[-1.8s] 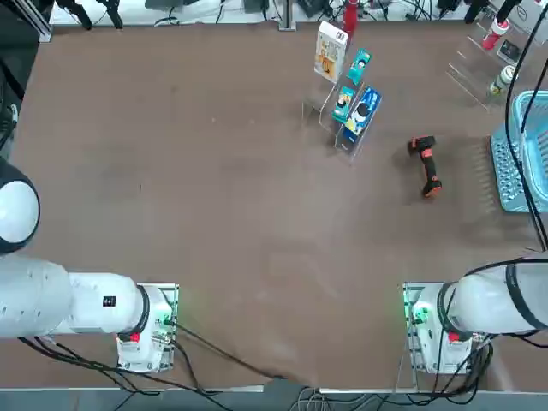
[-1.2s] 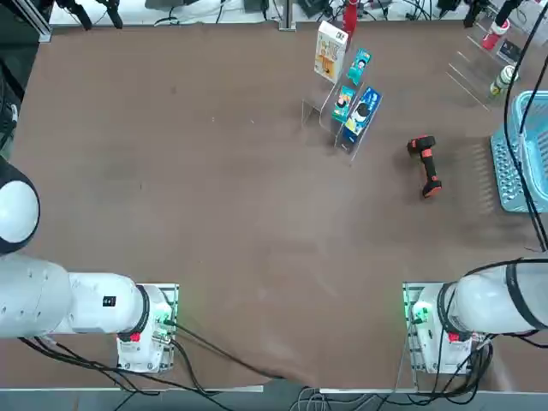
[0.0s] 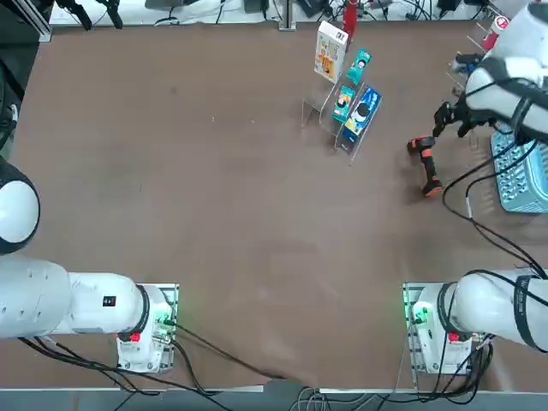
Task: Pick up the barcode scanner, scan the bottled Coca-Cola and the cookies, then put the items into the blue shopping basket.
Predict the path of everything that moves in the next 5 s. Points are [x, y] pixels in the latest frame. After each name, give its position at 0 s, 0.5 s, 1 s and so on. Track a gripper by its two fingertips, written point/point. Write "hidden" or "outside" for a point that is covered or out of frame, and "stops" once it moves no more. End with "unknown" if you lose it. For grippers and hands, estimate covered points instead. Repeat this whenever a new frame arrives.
black and orange barcode scanner: [426, 164] [426, 164] [426, 164] [426, 164] [427, 164] [428, 162] [432, 150] [444, 105] [432, 80] [420, 75] [407, 74]
right gripper: [436, 134]/[461, 135] [429, 157]/[453, 159] [425, 161]/[447, 163] [422, 165]/[441, 167] [419, 168]/[436, 170] [422, 167]/[433, 167] [425, 154]/[436, 156] [436, 110]/[447, 111] [424, 85]/[435, 83] [413, 79]/[422, 76] [401, 77]/[409, 73]

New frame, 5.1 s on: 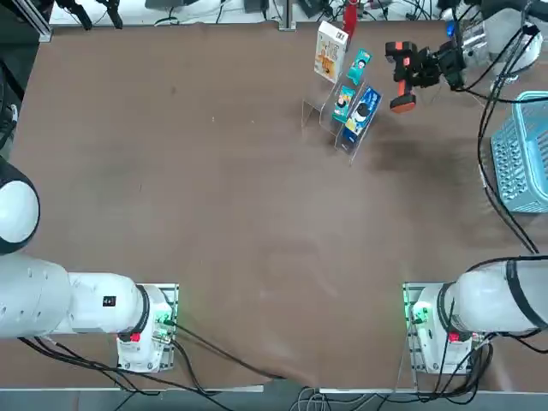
black and orange barcode scanner: [402, 74] [394, 72] [387, 74] [383, 72] [379, 70] [374, 71] [372, 74] [372, 74] [373, 85] [371, 100] [365, 107]
right gripper: [396, 78]/[404, 73] [389, 75]/[396, 69] [383, 76]/[389, 70] [379, 73]/[385, 69] [376, 71]/[382, 67] [371, 72]/[377, 68] [368, 75]/[374, 70] [368, 75]/[374, 70] [369, 85]/[375, 81] [367, 101]/[373, 96] [361, 109]/[367, 105]

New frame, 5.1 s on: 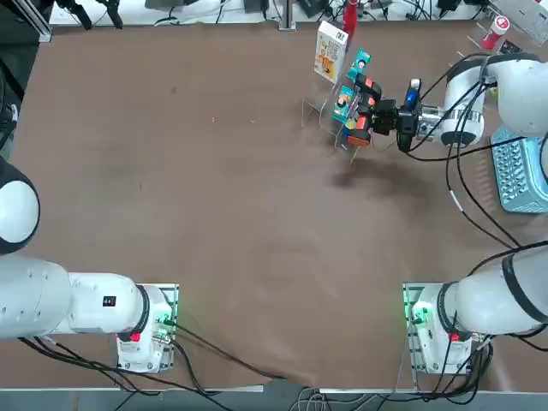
black and orange barcode scanner: [363, 109] [362, 108] [363, 109] [376, 111] [400, 113] [424, 116] [424, 133] [425, 146] [424, 149] [423, 156] [422, 158]
right gripper: [360, 110]/[366, 106] [359, 110]/[365, 106] [359, 110]/[365, 106] [372, 113]/[379, 110] [395, 117]/[403, 115] [418, 121]/[428, 120] [417, 139]/[428, 140] [417, 153]/[430, 153] [416, 155]/[429, 156] [416, 161]/[430, 161] [414, 162]/[435, 161]

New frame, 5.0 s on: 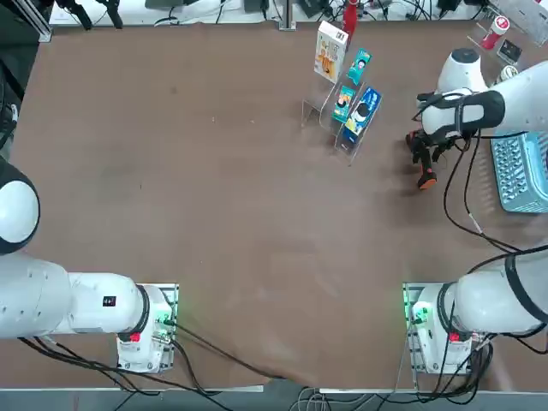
red Coca-Cola bottle: [349, 21] [349, 21] [349, 21] [349, 21] [349, 21] [349, 21] [349, 21] [349, 20] [350, 19] [364, 21] [408, 23]
right gripper: [414, 162]/[435, 161] [420, 121]/[444, 119] [407, 61]/[432, 56] [378, 14]/[404, 11] [360, 4]/[385, 2] [353, 5]/[376, 3] [346, 5]/[366, 4] [344, 5]/[359, 5] [346, 4]/[359, 4] [359, 4]/[373, 5] [404, 4]/[417, 6]

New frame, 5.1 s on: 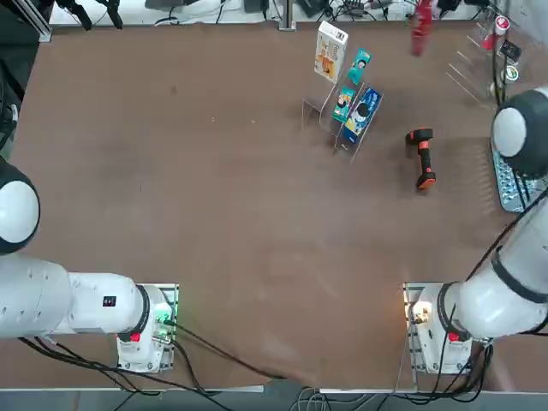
red Coca-Cola bottle: [421, 24] hidden hidden [546, 118] [544, 128] [543, 137] [542, 141] stops
right gripper: [417, 4]/[431, 6] outside outside outside outside outside [545, 135]/[546, 142] [545, 135]/[546, 144] [545, 132]/[546, 148] [545, 129]/[546, 150] outside

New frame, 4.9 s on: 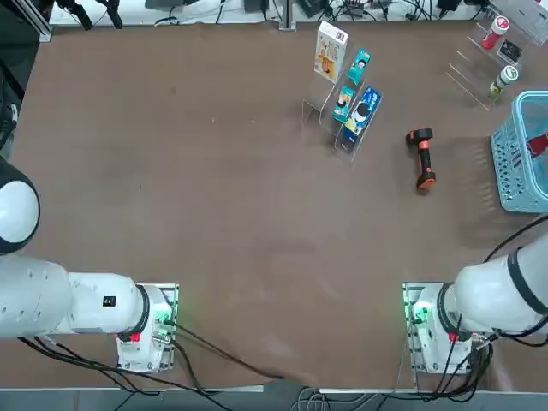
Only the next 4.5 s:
right gripper: outside [523, 24]/[546, 26] outside [375, 18]/[404, 18] [333, 27]/[360, 22] [330, 32]/[354, 20] [327, 28]/[351, 19] [327, 27]/[350, 19] [323, 34]/[346, 24] [321, 41]/[342, 28]

